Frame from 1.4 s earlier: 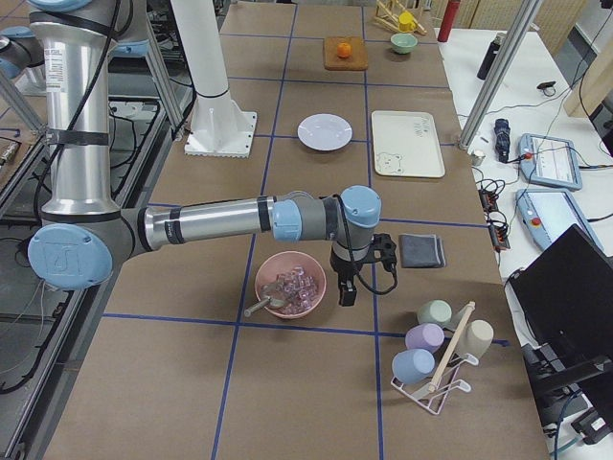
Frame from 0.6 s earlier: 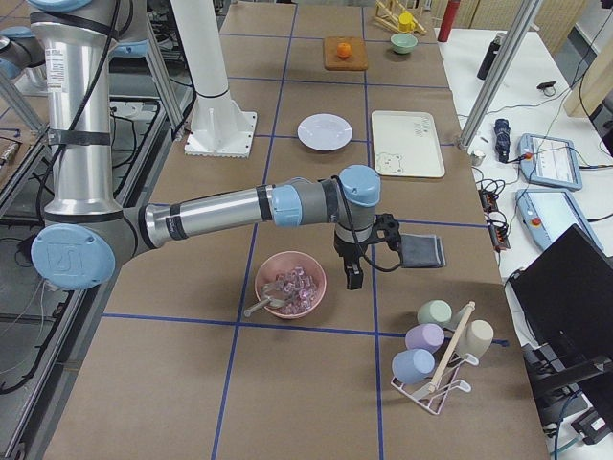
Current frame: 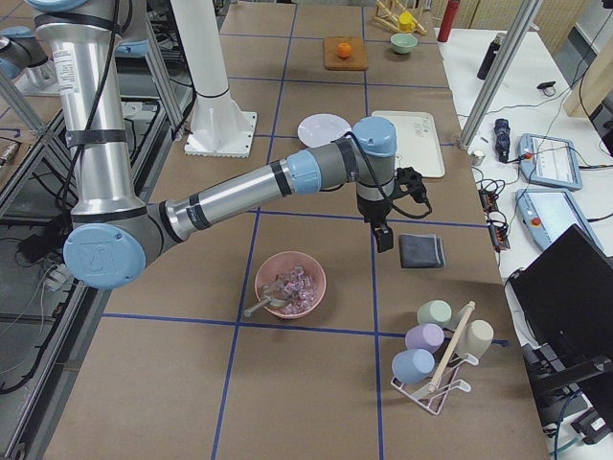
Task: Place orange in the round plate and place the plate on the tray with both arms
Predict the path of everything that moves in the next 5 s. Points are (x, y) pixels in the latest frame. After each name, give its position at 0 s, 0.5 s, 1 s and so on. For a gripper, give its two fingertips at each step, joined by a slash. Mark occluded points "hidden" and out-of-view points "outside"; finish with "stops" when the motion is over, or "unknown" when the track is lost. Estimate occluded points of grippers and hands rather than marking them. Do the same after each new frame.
orange: (344, 50) (344, 50) (344, 50) (344, 50) (344, 50) (344, 50) (345, 51) (346, 48) (346, 54) (341, 81) hidden
robot's left gripper: outside outside (366, 8)/(361, 14) (358, 21)/(355, 29) (353, 36)/(349, 44) (348, 44)/(343, 53) (345, 48)/(341, 56) (345, 49)/(341, 56) (352, 48)/(349, 55) (342, 79)/(343, 89) (329, 116)/(330, 127)
robot's right gripper: (369, 223)/(381, 250) (377, 217)/(391, 244) (373, 185)/(376, 210) (361, 170)/(362, 194) (360, 170)/(361, 194) (361, 171)/(362, 195) (361, 172)/(362, 196) (360, 173)/(362, 196) (361, 169)/(360, 193) (363, 158)/(358, 183) (361, 154)/(355, 179)

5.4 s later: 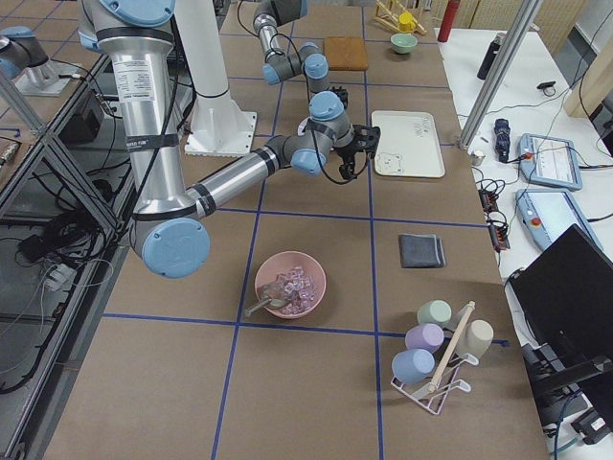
orange: hidden hidden hidden hidden hidden (327, 132) (327, 132) (327, 132) (327, 132) (334, 128) (341, 124)
white round plate: (325, 132) (325, 132) (325, 132) (325, 132) (325, 132) (325, 132) (325, 132) (325, 132) (325, 132) (330, 127) (336, 122)
robot's left gripper: (326, 127)/(327, 139) (326, 122)/(327, 136) (344, 86)/(343, 99) (367, 45)/(363, 57) (372, 8)/(365, 19) outside outside outside outside outside outside
robot's right gripper: (361, 153)/(355, 177) (360, 152)/(354, 176) (355, 144)/(347, 168) (343, 134)/(332, 156) (321, 129)/(310, 150) (307, 128)/(296, 147) (305, 130)/(295, 145) (305, 136)/(297, 148) (309, 136)/(302, 146) (314, 135)/(312, 138) (320, 126)/(319, 127)

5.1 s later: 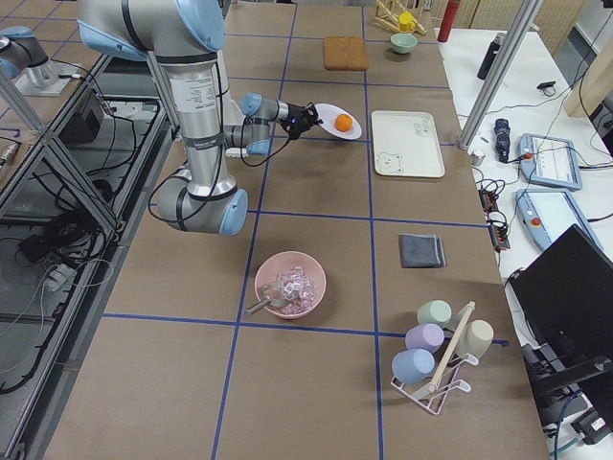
orange: (343, 123) (371, 124) (399, 126) (422, 128) (421, 133) (420, 137) hidden hidden hidden (420, 138) (420, 138)
white round plate: (337, 121) (365, 122) (392, 123) (415, 125) (414, 131) (413, 136) stops
robot's right gripper: (322, 123)/(322, 124) (342, 105)/(341, 105) (377, 113)/(377, 114) (398, 125)/(398, 126) (398, 128)/(393, 134) (380, 117)/(369, 136) (372, 136)/(368, 153) (382, 165)/(388, 181) (385, 216)/(399, 240) (352, 264)/(360, 295) (335, 280)/(340, 312)

